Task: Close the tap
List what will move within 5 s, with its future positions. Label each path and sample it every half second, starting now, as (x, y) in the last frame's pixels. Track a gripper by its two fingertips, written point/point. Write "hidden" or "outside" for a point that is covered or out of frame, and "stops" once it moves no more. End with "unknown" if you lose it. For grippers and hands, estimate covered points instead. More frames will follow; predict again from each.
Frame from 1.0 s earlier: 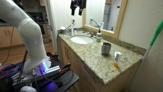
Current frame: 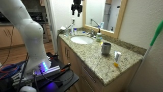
gripper: (79, 17)/(74, 15) (77, 21)/(73, 19) (78, 22)/(75, 19) (83, 22)/(79, 20) (85, 22)/(82, 20) (88, 28)/(85, 27) (90, 29)/(87, 27) (90, 31)/(87, 29) (91, 30)/(89, 29) stops

